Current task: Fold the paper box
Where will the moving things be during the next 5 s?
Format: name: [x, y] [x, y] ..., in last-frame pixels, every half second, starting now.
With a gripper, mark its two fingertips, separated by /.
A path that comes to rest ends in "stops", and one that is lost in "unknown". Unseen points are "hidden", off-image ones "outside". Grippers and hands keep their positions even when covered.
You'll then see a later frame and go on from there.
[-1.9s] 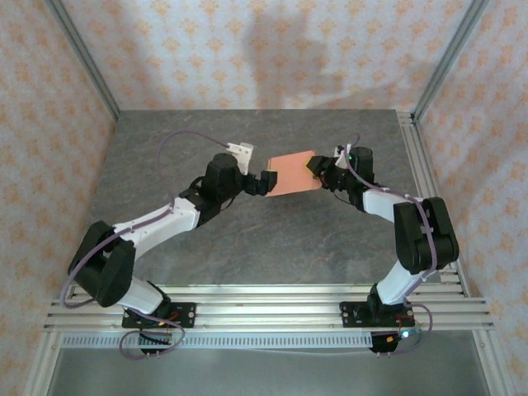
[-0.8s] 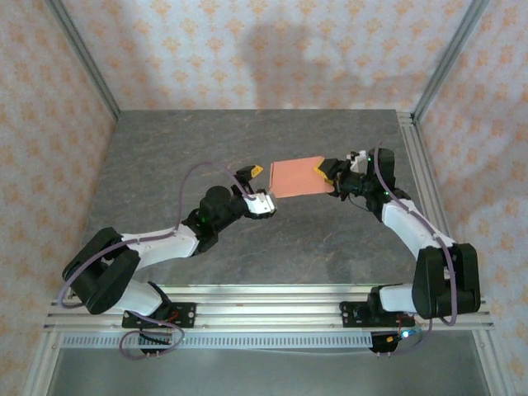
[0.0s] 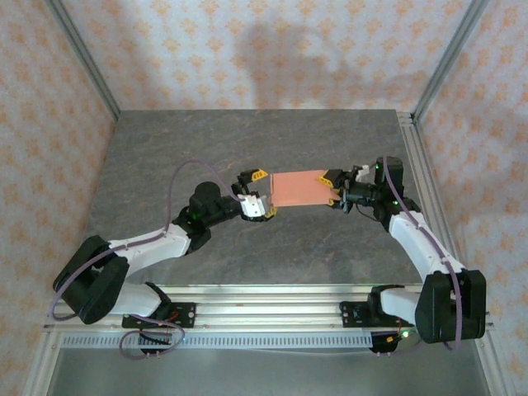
salmon pink paper box: [304, 189] [304, 192] [304, 192] [301, 194] [298, 195] [292, 210] [290, 217] stops
robot's left gripper: [268, 175]/[277, 202] [274, 184]/[279, 208] [279, 187]/[282, 207] [280, 190]/[282, 205] [276, 192]/[280, 206] [273, 206]/[276, 219] [272, 214]/[275, 226] stops
robot's right gripper: [317, 180]/[318, 191] [317, 184]/[318, 195] [317, 183]/[318, 194] [317, 180]/[319, 198] [335, 173]/[343, 194] [343, 175]/[364, 181] [324, 199]/[342, 189] [319, 199]/[324, 194] [318, 202]/[318, 201] stops

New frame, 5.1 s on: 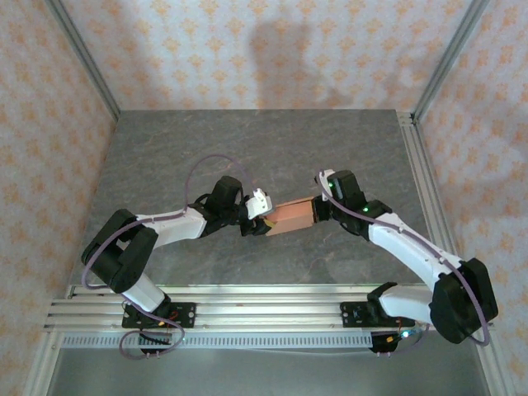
robot's left gripper: [271, 213]/[274, 225] [269, 204]/[276, 224] [259, 192]/[279, 215] [243, 198]/[261, 207] [254, 201]/[265, 205] [261, 203]/[268, 205] [264, 203]/[266, 203] [267, 202]/[267, 202] [267, 200]/[267, 200] [267, 200]/[268, 200] [267, 205]/[267, 205]

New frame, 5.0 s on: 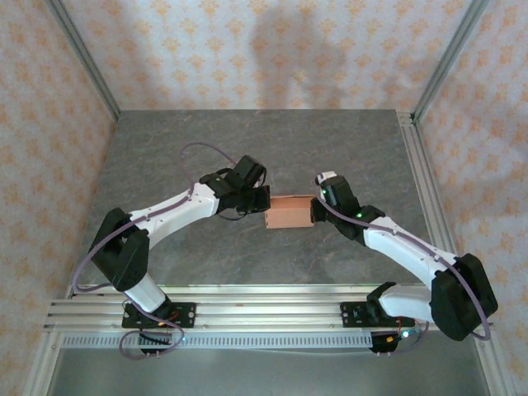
robot's left gripper: [267, 205]/[267, 205] [263, 206]/[272, 205] [255, 202]/[273, 198] [259, 206]/[270, 203] [260, 207]/[269, 205] [261, 207]/[269, 205] [262, 206]/[269, 205] [262, 208]/[270, 206] [266, 207]/[268, 207] [266, 207]/[267, 207] [261, 210]/[271, 207]
robot's right gripper: [316, 202]/[316, 202] [313, 203]/[313, 203] [312, 203]/[313, 203] [312, 203]/[312, 203] [307, 206]/[319, 203] [299, 196]/[316, 197] [307, 199]/[313, 201] [308, 199]/[315, 201] [311, 196]/[320, 199] [317, 201]/[317, 201] [317, 201]/[317, 201]

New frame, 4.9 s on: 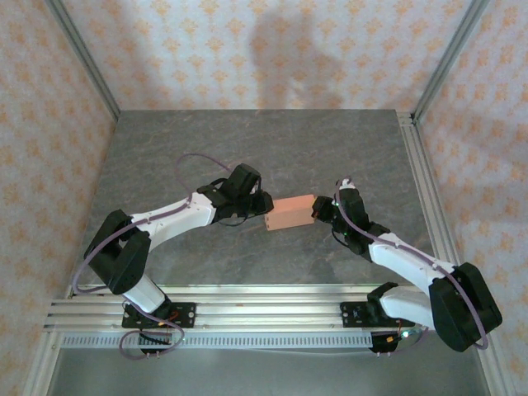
salmon pink paper box: [290, 212] [290, 212] [289, 213] [290, 212] [290, 212] [290, 211] [294, 209] [279, 188] [274, 184] stops
robot's left gripper: [264, 208]/[270, 206] [267, 208]/[268, 208] [250, 207]/[277, 203] [253, 187]/[278, 201] [266, 192]/[274, 214] [269, 201]/[273, 215] [273, 205]/[275, 215] [258, 189]/[261, 199] [258, 181]/[261, 193] [253, 179]/[260, 205] [200, 163]/[228, 178]
robot's right gripper: [317, 201]/[317, 201] [317, 201]/[317, 201] [310, 192]/[318, 195] [311, 187]/[327, 194] [312, 189]/[328, 196] [313, 191]/[329, 197] [316, 192]/[331, 199] [319, 191]/[333, 199] [319, 193]/[333, 200] [318, 191]/[334, 199] [337, 176]/[364, 184]

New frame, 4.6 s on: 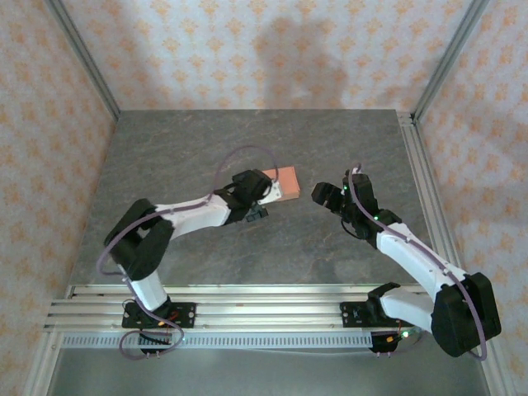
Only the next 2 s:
robot's left gripper: [249, 178]/[259, 205] [186, 169]/[216, 179] [156, 184]/[186, 183] stops
robot's right gripper: [318, 190]/[337, 199] [346, 174]/[375, 182] [358, 184]/[386, 192] [358, 181]/[386, 189] [356, 179]/[383, 185]

